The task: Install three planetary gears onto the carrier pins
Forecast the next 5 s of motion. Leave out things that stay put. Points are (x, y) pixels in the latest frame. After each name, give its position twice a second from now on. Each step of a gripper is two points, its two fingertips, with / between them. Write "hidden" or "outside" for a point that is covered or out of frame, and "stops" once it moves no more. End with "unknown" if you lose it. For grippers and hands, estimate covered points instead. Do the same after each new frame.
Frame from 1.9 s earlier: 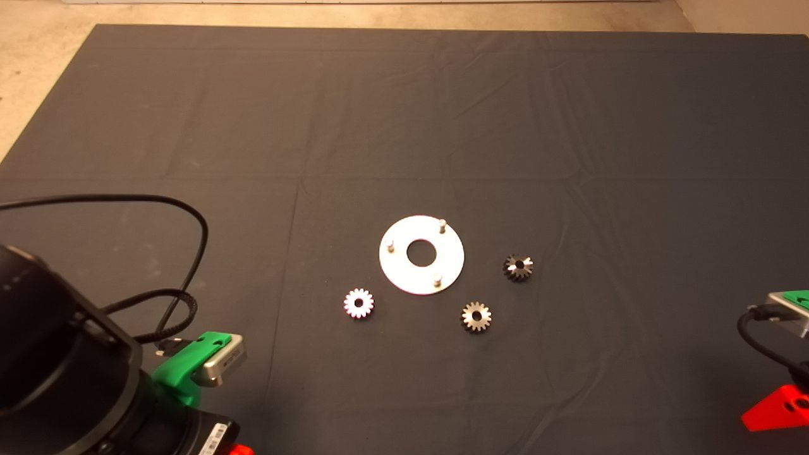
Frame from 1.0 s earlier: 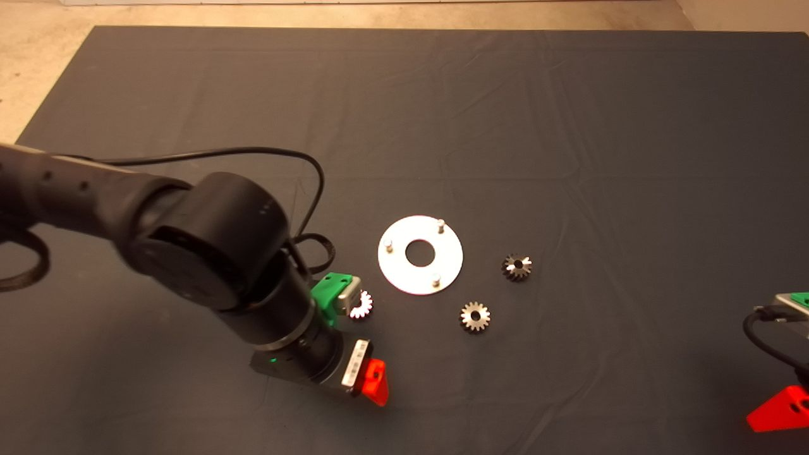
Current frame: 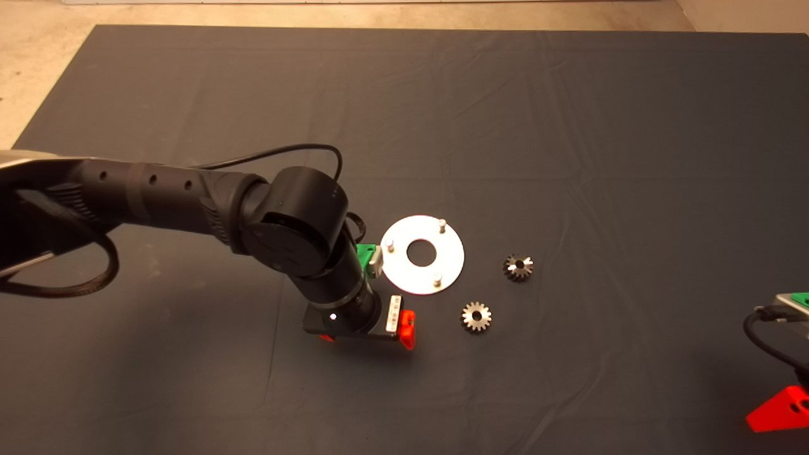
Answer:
robot's left gripper: (339, 344)/(405, 346) (343, 326)/(408, 333) (342, 314)/(404, 317) (340, 314)/(400, 319) (336, 313)/(395, 318) (333, 312)/(390, 317) (335, 310)/(387, 315) (337, 310)/(385, 315) (338, 308)/(382, 312) (341, 308)/(382, 312) (350, 309)/(387, 312)
robot's right gripper: (761, 425)/outside (761, 425)/outside (761, 425)/outside (761, 425)/outside (745, 415)/outside (676, 343)/(731, 329) (638, 321)/(687, 304) (631, 318)/(679, 300) (630, 318)/(678, 300) (629, 320)/(677, 301) (629, 325)/(676, 304)

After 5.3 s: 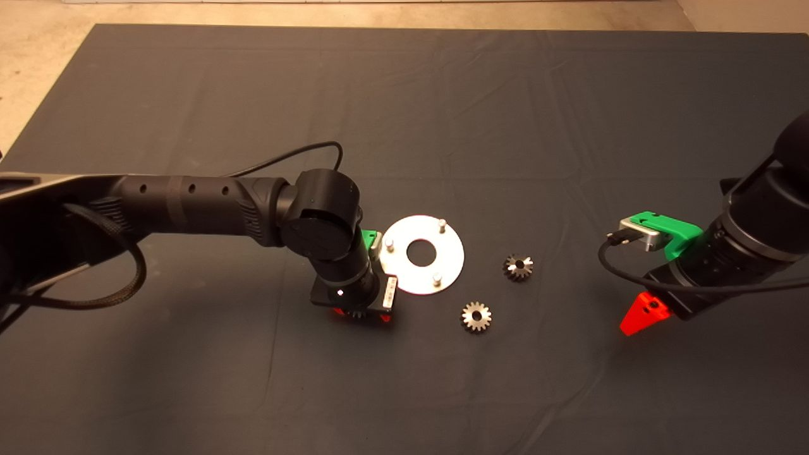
silver bevel gear: (359, 303) (359, 303) (359, 303) (359, 304) (358, 304) (358, 305) (357, 301) (357, 285) (356, 268) (359, 259) (370, 247)
robot's left gripper: (351, 313)/(385, 316) (352, 312)/(383, 315) (351, 312)/(380, 314) (350, 309)/(378, 311) (349, 308)/(377, 310) (350, 308)/(374, 310) (351, 308)/(373, 310) (351, 309)/(371, 310) (351, 301)/(370, 303) (362, 262)/(382, 264) (366, 251)/(385, 253)
robot's right gripper: (629, 327)/(675, 306) (630, 332)/(676, 309) (631, 334)/(676, 311) (631, 339)/(676, 314) (630, 339)/(674, 314) (630, 340)/(674, 315) (630, 343)/(674, 316) (631, 346)/(675, 319) (631, 346)/(675, 320) (633, 354)/(676, 325) (634, 356)/(677, 326)

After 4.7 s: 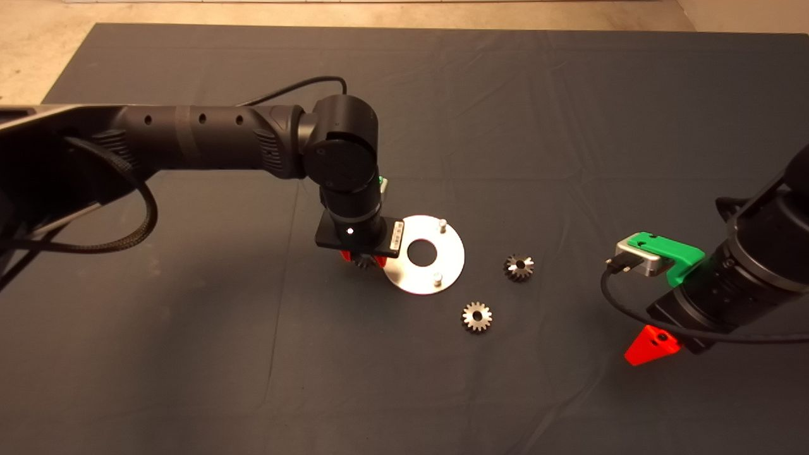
silver bevel gear: (363, 257) (376, 240) (384, 241) (386, 241) (386, 240) (382, 235) (384, 238) (386, 240) (386, 243) stops
robot's left gripper: (359, 262)/(379, 264) (370, 245)/(389, 248) (380, 245)/(398, 248) (382, 244)/(400, 247) (382, 244)/(400, 247) (378, 238)/(396, 242) (378, 239)/(396, 243) (380, 243)/(399, 246) (381, 245)/(400, 249) (381, 252)/(399, 256) (380, 252)/(399, 256)

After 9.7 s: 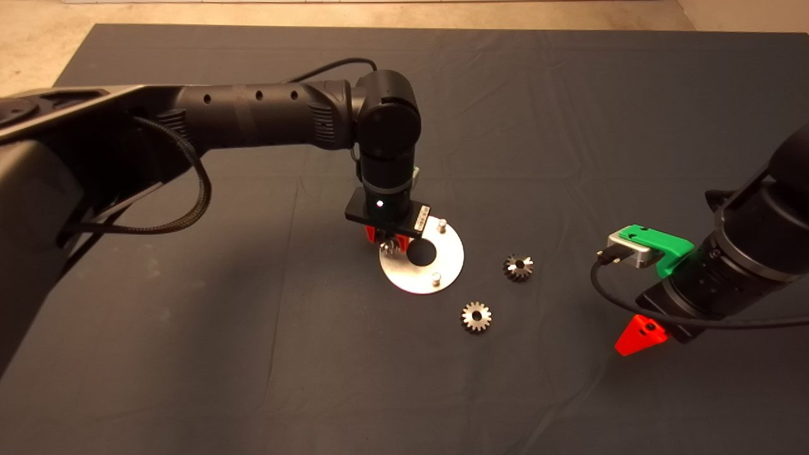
robot's left gripper: (383, 245)/(400, 249) (381, 246)/(398, 250) (381, 246)/(399, 250) (378, 245)/(400, 250) (373, 243)/(402, 250) (367, 278)/(406, 288) (336, 296)/(384, 308) (323, 313)/(372, 326) (312, 320)/(361, 332) (296, 326)/(346, 338) (288, 329)/(338, 341)
robot's right gripper: (624, 346)/(667, 318) (624, 346)/(667, 318) (624, 346)/(667, 318) (565, 304)/(608, 279) (514, 267)/(555, 243) (505, 269)/(544, 246) (504, 268)/(541, 244) (506, 271)/(538, 244) (507, 273)/(536, 244) (508, 276)/(533, 250) (509, 277)/(532, 253)

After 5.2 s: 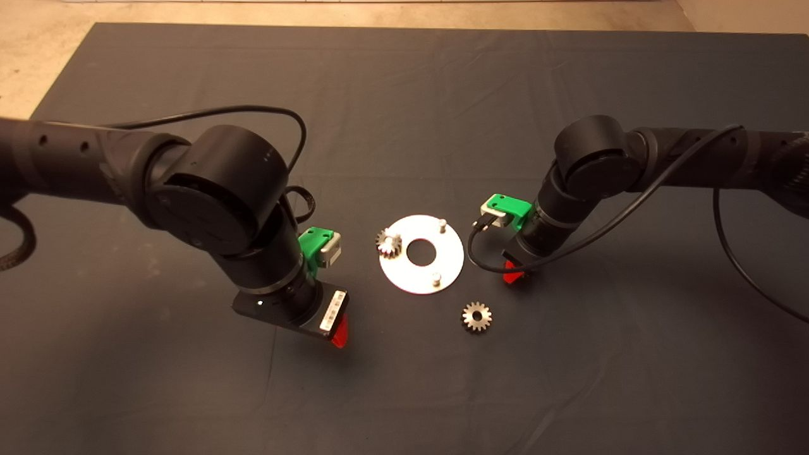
dark metal bevel gear: (518, 267) (518, 267) (518, 267) (518, 267) (518, 267) (502, 259) (471, 229) (449, 193) (444, 191) (445, 203) (446, 211)
robot's left gripper: (286, 330)/(337, 342) (286, 330)/(336, 342) (285, 332)/(336, 344) (285, 333)/(335, 345) (284, 336)/(335, 348) (283, 347)/(335, 361) (281, 357)/(334, 371) (280, 359)/(334, 373) (280, 361)/(333, 377) stops
robot's right gripper: (510, 277)/(531, 254) (512, 275)/(529, 256) (514, 279)/(527, 262) (515, 278)/(526, 262) (515, 275)/(526, 261) (511, 274)/(522, 260) (456, 239)/(468, 225) (445, 195)/(459, 181) (442, 194)/(456, 181) (442, 215)/(456, 203) (442, 218)/(456, 206)

